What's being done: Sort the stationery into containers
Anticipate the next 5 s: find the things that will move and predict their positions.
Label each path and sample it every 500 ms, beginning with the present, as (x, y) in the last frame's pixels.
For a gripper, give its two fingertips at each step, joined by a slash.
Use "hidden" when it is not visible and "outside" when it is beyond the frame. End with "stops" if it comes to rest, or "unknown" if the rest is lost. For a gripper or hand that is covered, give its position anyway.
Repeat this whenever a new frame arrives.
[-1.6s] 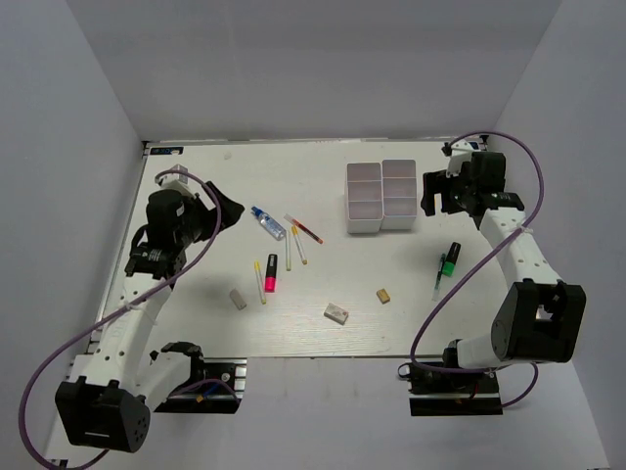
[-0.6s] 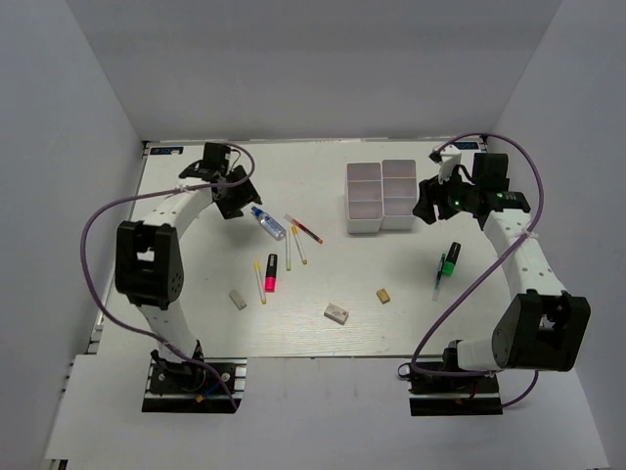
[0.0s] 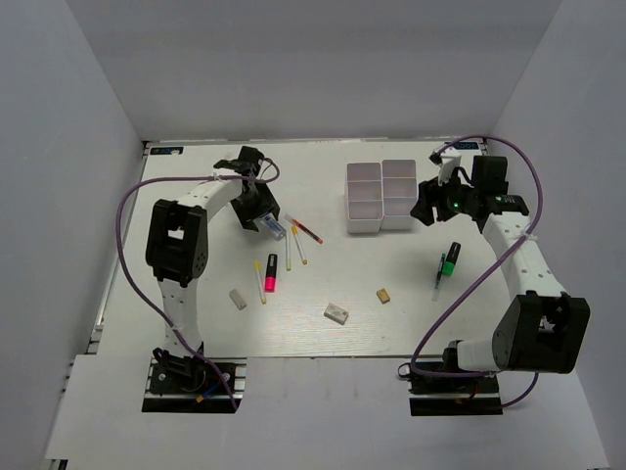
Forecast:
clear spray bottle with blue cap: (269, 223) (270, 222) (272, 221) (320, 152) (355, 132) (363, 147) (369, 153) hidden (362, 174) stops
robot's left gripper: (257, 229)/(275, 219) (260, 225)/(275, 216) (264, 220)/(273, 216) (317, 146)/(326, 145) (354, 124)/(361, 130) (361, 144)/(368, 150) (366, 147)/(374, 153) (361, 145)/(375, 155) (323, 163)/(348, 170) (267, 241)/(294, 234) (263, 251)/(290, 242)
robot's right gripper: (412, 212)/(429, 203) (411, 215)/(428, 205) (410, 216)/(428, 207) (416, 212)/(416, 212) (417, 214)/(417, 214) (418, 212)/(418, 212) (418, 214)/(418, 214) (415, 218)/(422, 214) (434, 228)/(440, 226) (442, 254)/(454, 255) (450, 257)/(462, 258)

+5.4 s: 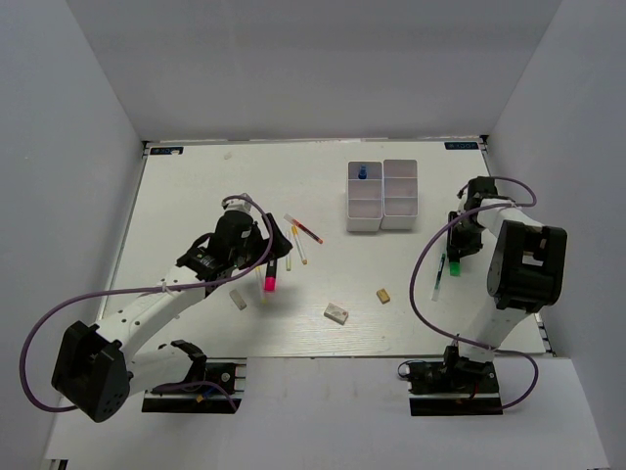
green and black highlighter: (454, 258) (455, 254) (450, 200) (415, 162) (401, 151) (399, 153) (394, 172) hidden hidden hidden hidden
pink and black highlighter: (271, 272) (271, 272) (271, 272) (271, 272) (271, 272) (271, 272) (271, 272) (271, 272) (280, 260) (313, 215) (361, 166)
robot's left gripper: (263, 253)/(290, 245) (262, 262)/(289, 254) (266, 272)/(289, 267) (266, 272)/(289, 268) (266, 272)/(289, 268) (266, 273)/(290, 269) (268, 271)/(289, 267) (266, 265)/(283, 263) (270, 262)/(279, 261) (301, 222)/(309, 222) (365, 138)/(371, 140)
robot's right gripper: (450, 254)/(461, 256) (452, 247)/(460, 248) (445, 200)/(453, 199) (411, 152)/(416, 149) (395, 145)/(400, 141) (395, 147)/(400, 141) (394, 162)/(402, 155) (403, 176)/(406, 173) (403, 193)/(408, 187) (406, 209)/(424, 196) (428, 211)/(428, 211)

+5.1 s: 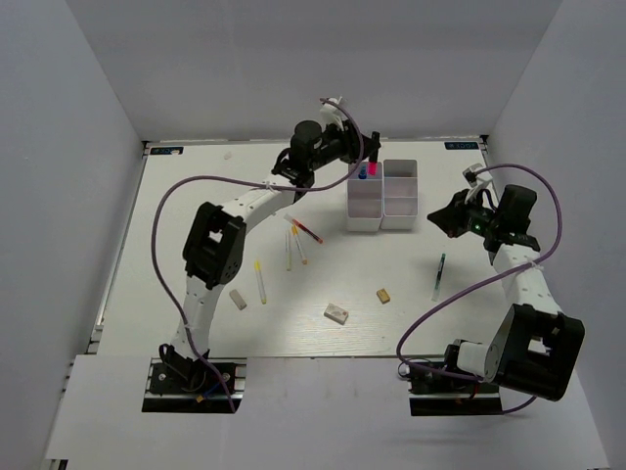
pink and black highlighter: (374, 154) (399, 144) (404, 157) (398, 153) (392, 162) (388, 171) stops
green pen with clear cap: (439, 276) (439, 276) (439, 276) (439, 276) (439, 276) (439, 276) (439, 276) (439, 276) (439, 276) (434, 274) (433, 262)
robot's left gripper: (374, 142)/(379, 143) (399, 133)/(404, 135) (403, 144)/(409, 146) (397, 138)/(404, 141) (391, 140)/(402, 144) (390, 140)/(404, 146) (326, 135)/(357, 144) (266, 245)/(296, 240) (263, 253)/(291, 244) (262, 255)/(290, 245) (267, 256)/(294, 245)
robot's right gripper: (429, 215)/(429, 215) (433, 222)/(433, 222) (432, 225)/(432, 225) (430, 227)/(430, 227) (430, 228)/(430, 228) (421, 233)/(436, 227) (428, 240)/(448, 233) (439, 254)/(447, 253) (442, 264)/(449, 264) (436, 261)/(442, 261) (430, 242)/(430, 242)

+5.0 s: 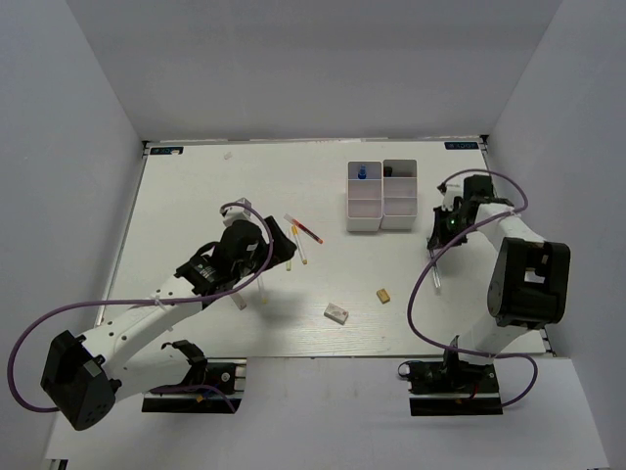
green pen with clear cap: (433, 265) (420, 184) (404, 165) (400, 173) (389, 196) stops
red pen with clear cap: (304, 229) (304, 229) (304, 229) (304, 229) (304, 229) (304, 229) (304, 229) (305, 229) (304, 229) (308, 217) (338, 178)
robot's left gripper: (266, 256)/(294, 245) (278, 257)/(304, 244) (281, 258)/(306, 245) (289, 255)/(314, 241) (309, 234)/(321, 225) (302, 216)/(313, 207) (291, 217)/(302, 209) (286, 219)/(296, 213) (292, 219)/(295, 217) (294, 213)/(297, 212) (334, 151)/(337, 150)
robot's right gripper: (431, 247)/(431, 247) (413, 165)/(413, 165) (401, 148)/(401, 148) (395, 158)/(397, 155) (401, 165)/(402, 164) (417, 198)/(417, 198) (414, 217)/(415, 217) (413, 223)/(414, 222) (413, 225)/(414, 225) (412, 227)/(415, 226) (424, 222)/(424, 222)

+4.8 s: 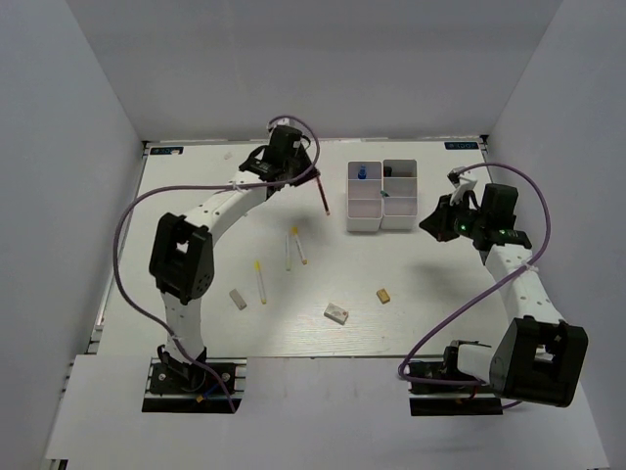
red pen with clear cap: (321, 190) (377, 152) (390, 160) (393, 179) (391, 191) hidden (391, 192) stops
white marker with orange-yellow ends: (299, 245) (299, 245) (299, 245) (299, 245) (299, 245) (299, 245) (299, 245) (299, 245) (303, 244) (310, 242) (333, 193)
robot's left gripper: (315, 174)/(318, 173) (375, 133)/(378, 133) (395, 139)/(397, 141) (396, 148)/(404, 153) (387, 143)/(406, 155) (271, 184)/(302, 182) (235, 273)/(261, 257) (234, 282)/(260, 264) (233, 284)/(260, 266) (248, 279)/(275, 267) (263, 257)/(289, 249)
robot's right gripper: (421, 223)/(421, 223) (429, 221)/(429, 221) (431, 225)/(431, 225) (430, 227)/(431, 226) (411, 233)/(421, 228) (342, 231)/(347, 224) (298, 239)/(308, 232) (292, 245)/(303, 238) (295, 240)/(303, 235) (302, 238)/(304, 237) (321, 175)/(323, 174)

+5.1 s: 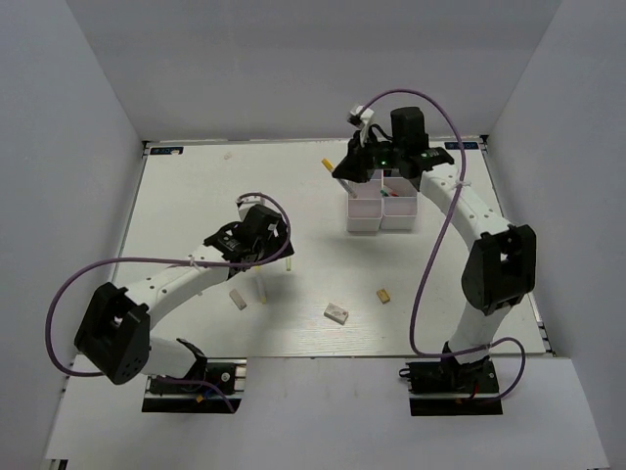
white marker with orange-yellow ends: (339, 178) (355, 183) (361, 183) (359, 194) stops
white marker with pale yellow tip: (289, 250) (289, 250) (289, 250) (289, 250) (289, 250) (289, 250) (289, 250) (319, 218) (354, 171) (367, 169) (365, 176)
robot's left gripper: (263, 255)/(289, 247) (262, 256)/(288, 249) (264, 253)/(290, 245) (272, 238)/(292, 231) (275, 240)/(288, 238) (282, 235)/(294, 233) (288, 236)/(290, 236) (320, 208)/(322, 208) (357, 154)/(358, 154) (367, 150)/(369, 151) (365, 156)/(367, 157)
robot's right gripper: (332, 173)/(333, 171) (347, 179)/(348, 177) (355, 178)/(355, 175) (360, 185)/(360, 177) (374, 200)/(375, 197) (375, 209)/(376, 203) (374, 219)/(381, 194) (387, 206)/(391, 200) (406, 199)/(406, 199) (412, 202)/(412, 202) (411, 205)/(411, 205)

